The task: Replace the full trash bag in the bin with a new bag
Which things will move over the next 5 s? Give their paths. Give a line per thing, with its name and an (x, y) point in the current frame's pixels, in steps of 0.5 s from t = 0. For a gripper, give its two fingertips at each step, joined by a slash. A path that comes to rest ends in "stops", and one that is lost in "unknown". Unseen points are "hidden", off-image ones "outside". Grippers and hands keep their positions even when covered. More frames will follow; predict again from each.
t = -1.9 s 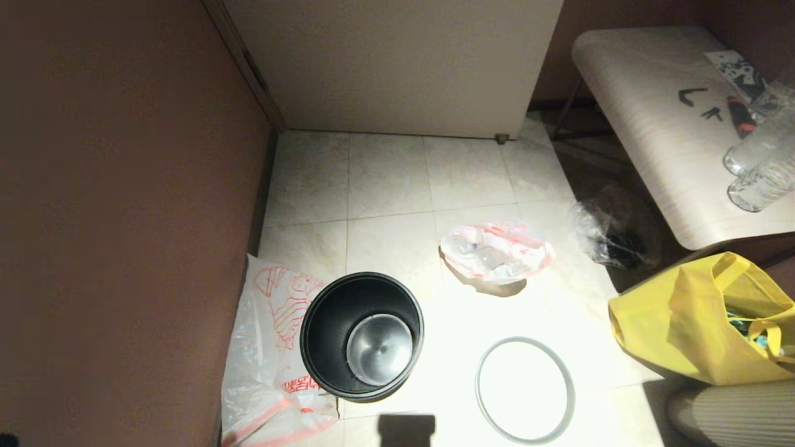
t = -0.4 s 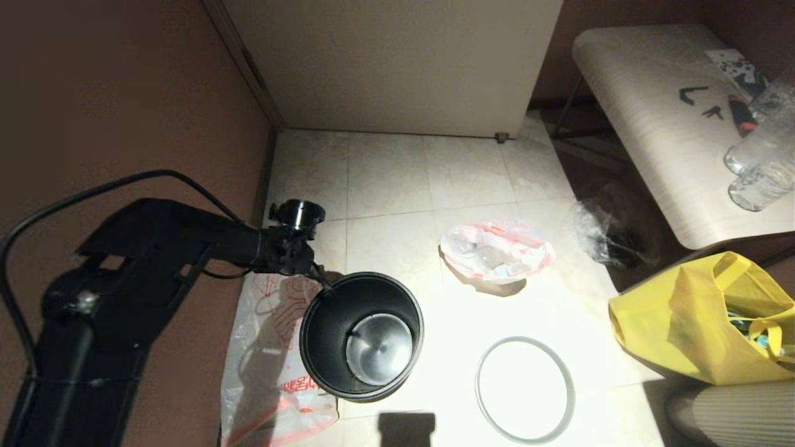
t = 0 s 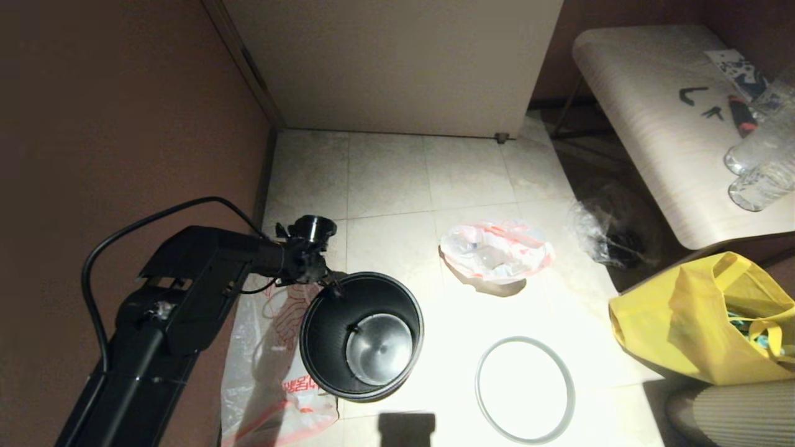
black round trash bin: (361, 337) (375, 347) (382, 352) (385, 354) (385, 354) (386, 355) (389, 357) stops
white plastic bag with red print: (280, 355) (280, 355) (280, 355) (280, 355) (280, 355) (280, 355) (280, 355) (280, 360) (275, 368) (250, 358) (232, 352)
robot's left gripper: (297, 273)/(297, 272) (323, 296)/(323, 296) (329, 298)/(330, 298) (301, 298)/(317, 291) (289, 297)/(319, 284) (283, 305)/(318, 291) (291, 316)/(313, 308) (302, 314)/(303, 314) (284, 333)/(285, 333) (230, 352)/(231, 352) (195, 390)/(197, 390)

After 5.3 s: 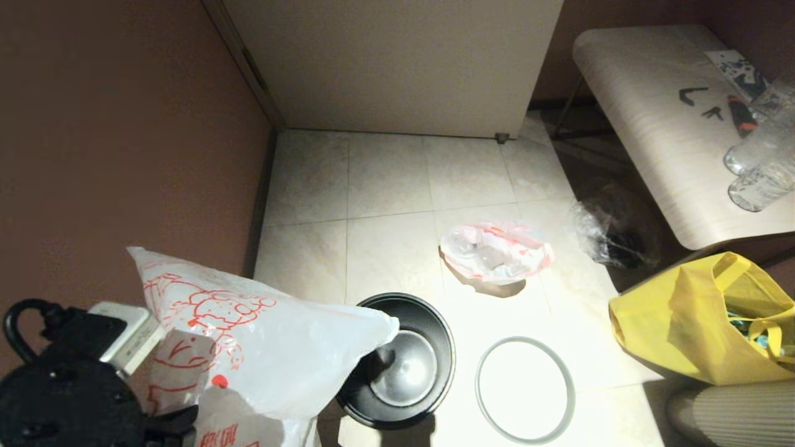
white plastic bag with red print: (250, 365) (319, 364) (373, 351) (373, 353) (369, 356) stops
robot's left gripper: (189, 408)/(190, 408) (265, 414)/(267, 415) (354, 386)/(356, 386) (393, 366)/(394, 367) (381, 343)/(381, 343) (378, 358)/(379, 358) (383, 354)/(384, 354) (365, 356)/(387, 364) (349, 343)/(388, 358) (341, 293)/(390, 302) (366, 258)/(412, 260)

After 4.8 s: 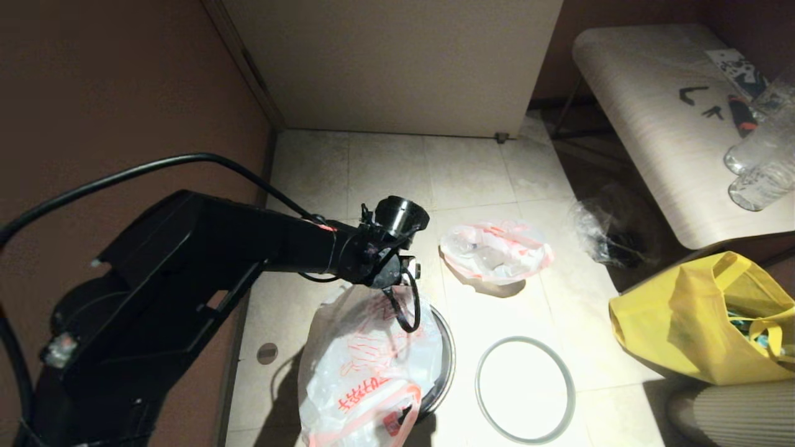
black round trash bin: (391, 360) (391, 360) (391, 360) (391, 361) (391, 361) (391, 365) (391, 365) (393, 366) (396, 367) (397, 368) (389, 376)
white plastic bag with red print: (369, 360) (369, 360) (370, 363) (371, 367) (371, 371) (368, 388) (366, 391) (370, 392) (374, 394) (377, 395) (368, 396)
robot's left gripper: (362, 269)/(410, 272) (363, 250)/(406, 252) (372, 265)/(400, 267) (380, 278)/(381, 278) (374, 302)/(375, 302) (377, 336)/(378, 336) (391, 345)/(392, 345) (390, 331)/(391, 331) (382, 344)/(382, 344) (379, 351)/(379, 352) (354, 353)/(376, 364)

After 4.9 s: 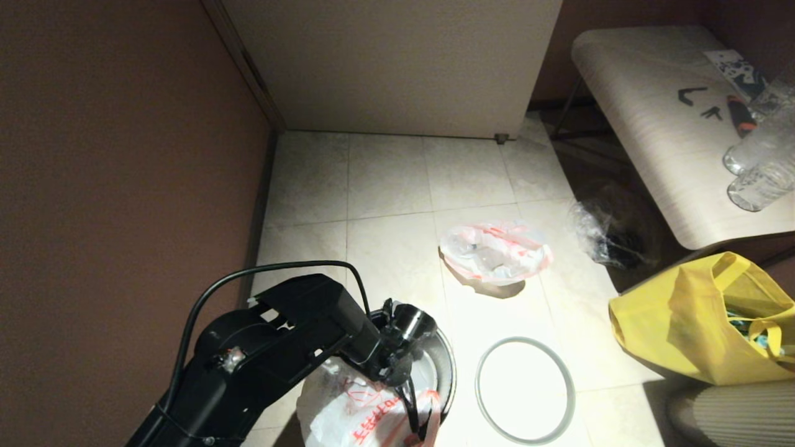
white plastic bag with red print: (369, 396) (365, 395) (365, 392) (366, 392) (366, 392) (366, 392) (368, 391) (368, 391) (368, 391) (368, 386) (366, 379)
robot's left gripper: (362, 352)/(379, 360) (337, 338)/(374, 354) (315, 347)/(349, 362) (319, 384)/(320, 385) (323, 421)/outside (345, 435)/outside (358, 409)/outside (357, 410)/(372, 431) (373, 391)/(373, 391) (365, 311)/(365, 312) (355, 262)/(356, 263)

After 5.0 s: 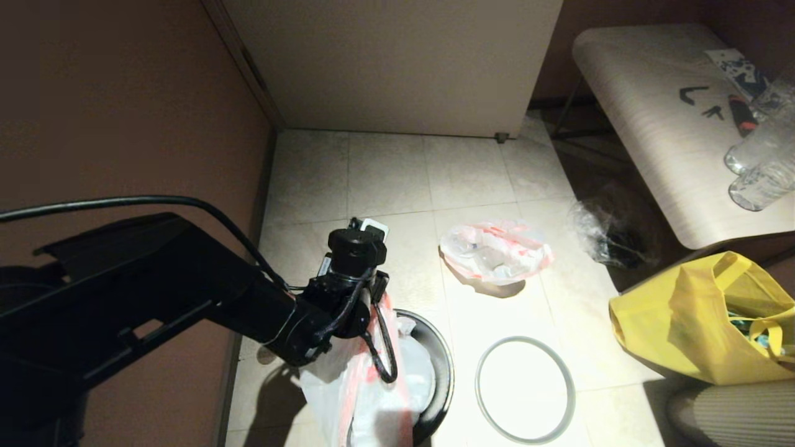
white plastic bag with red print: (366, 379) (366, 361) (358, 353) (362, 350) (360, 341) (360, 342) (363, 344) (364, 346) (363, 346) (361, 343) (358, 334)
robot's left gripper: (355, 262)/(356, 263) (356, 229)/(357, 229) (373, 220)/(374, 220) (381, 238)/(382, 238) (381, 214)/(381, 214) (378, 214)/(379, 214) (385, 217)/(386, 217) (386, 222)/(387, 222) (374, 223)/(375, 223) (381, 223)/(382, 223) (394, 214)/(395, 213)
robot's right gripper: outside outside outside outside outside outside (640, 321)/(641, 320) (525, 313)/(527, 313) (446, 326)/(469, 313) (415, 335)/(452, 312) (411, 341)/(450, 311)

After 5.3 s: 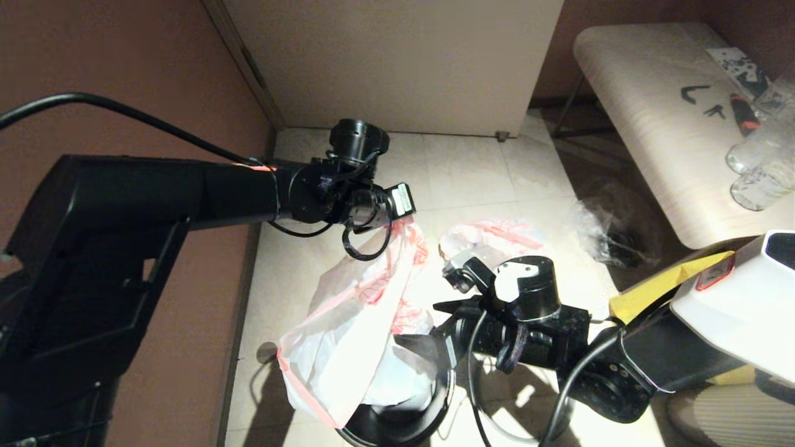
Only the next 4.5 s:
white plastic bag with red print: (358, 329) (360, 331) (363, 333) (363, 336) (364, 338) (366, 339) (370, 336) (375, 331) (380, 326) (383, 323)
robot's left gripper: (402, 214)/(403, 214) (414, 228)/(414, 227) (420, 234)/(421, 233) (422, 244)/(423, 243) (424, 240)/(425, 240) (410, 243)/(422, 239) (337, 282)/(377, 278) (275, 357)/(332, 348) (287, 406)/(345, 385) (305, 385)/(347, 367)
robot's right gripper: (393, 334)/(435, 303) (380, 311)/(422, 286) (381, 308)/(421, 284) (396, 303)/(427, 286) (416, 294)/(417, 294) (432, 302)/(432, 302) (447, 290)/(448, 290) (452, 286)/(453, 286) stops

